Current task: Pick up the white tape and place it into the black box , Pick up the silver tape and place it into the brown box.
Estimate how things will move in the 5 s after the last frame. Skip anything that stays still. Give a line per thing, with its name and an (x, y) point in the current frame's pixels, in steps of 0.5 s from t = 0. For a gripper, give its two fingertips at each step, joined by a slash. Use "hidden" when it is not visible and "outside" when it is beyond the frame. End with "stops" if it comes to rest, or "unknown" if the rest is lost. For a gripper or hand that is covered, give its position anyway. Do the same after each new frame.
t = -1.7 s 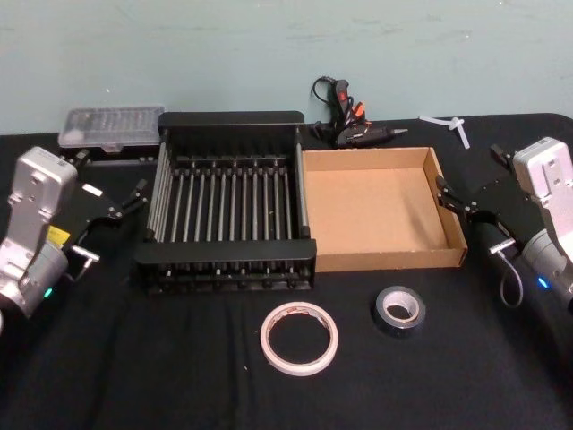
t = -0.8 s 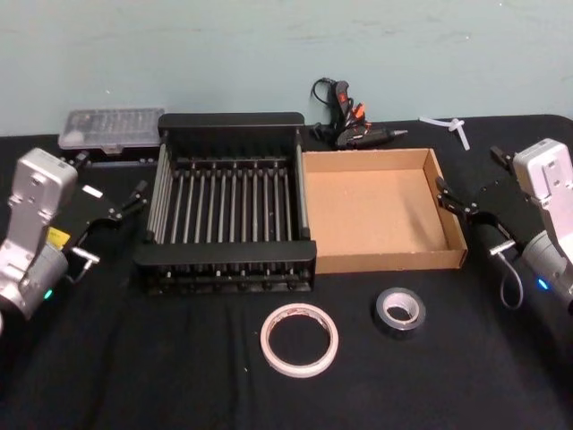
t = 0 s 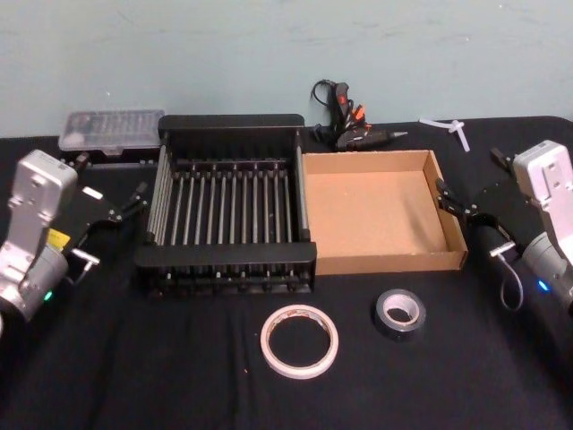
robot's right gripper: (437, 174)/(488, 147) (436, 173)/(487, 147) (431, 177)/(481, 152) (421, 191)/(471, 166) (412, 227)/(462, 199) (407, 282)/(453, 253) (403, 301)/(448, 274) (394, 299)/(439, 273) stops

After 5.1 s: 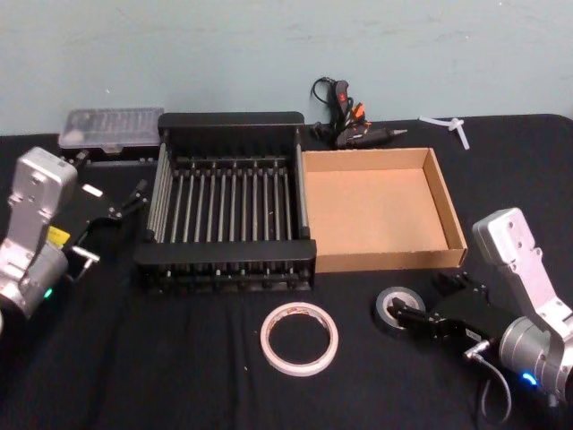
silver tape roll: (399, 313) (403, 310) (406, 308) (407, 300) (404, 269) (397, 222) (386, 191) (375, 191) (373, 196) (376, 201) (378, 205)
robot's right gripper: (392, 298)/(437, 273) (401, 293)/(427, 278) (412, 288)/(420, 284) (412, 284)/(419, 280) (412, 245)/(420, 240) (405, 197)/(413, 194) (395, 168)/(403, 165) (382, 171)/(390, 168) (381, 176)/(388, 174) (373, 177)/(394, 170) (363, 181)/(404, 166)

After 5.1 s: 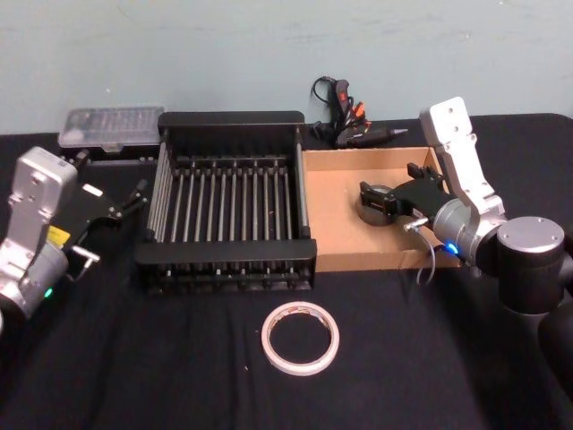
robot's right gripper: (362, 182)/(406, 166) (361, 182)/(406, 166) (364, 173)/(410, 156) (367, 197)/(413, 174) (355, 255)/(397, 222) (334, 309)/(373, 269) (313, 326)/(350, 284) (300, 323)/(337, 283) (292, 323)/(329, 284) (291, 327)/(327, 289) (293, 328)/(330, 289)

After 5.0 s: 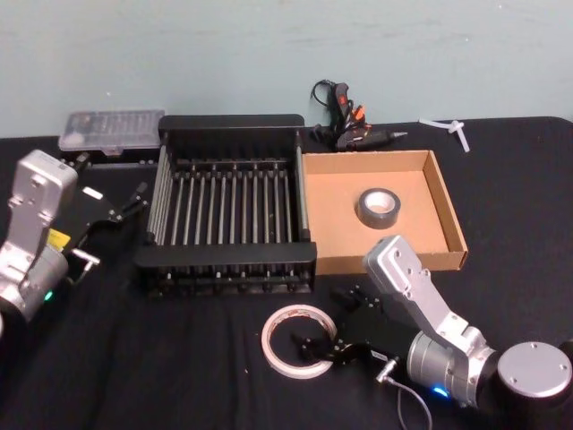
white tape roll: (299, 339) (299, 339) (300, 340) (300, 342) (302, 340) (304, 319) (293, 275) (279, 226) (262, 180) (248, 168) (245, 180)
robot's right gripper: (293, 328)/(330, 289) (294, 326)/(329, 290) (302, 317)/(321, 298) (312, 310)/(316, 306) (312, 309)/(316, 305) (315, 285)/(319, 280) (310, 242)/(314, 237) (293, 192)/(298, 187) (281, 145)/(286, 142) (267, 136)/(272, 134) (262, 147)/(267, 145)

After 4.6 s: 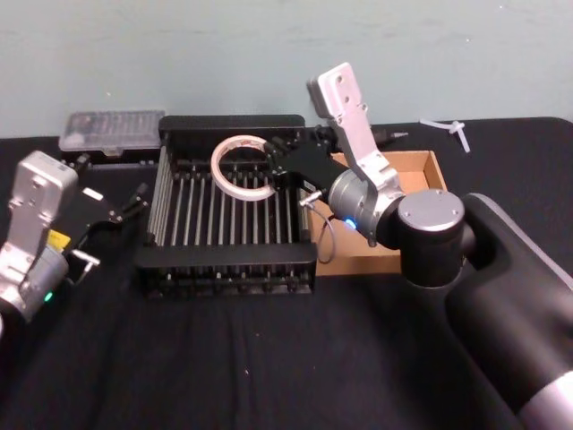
white tape roll: (245, 168) (245, 184) (245, 200) (245, 210) stops
robot's right gripper: (265, 140)/(270, 137) (262, 147)/(267, 144) (254, 148)/(271, 140) (243, 154)/(282, 134) (243, 152)/(288, 130) (291, 111)/(340, 94) (354, 117)/(405, 101) (377, 163)/(425, 146) (379, 174)/(427, 159) stops

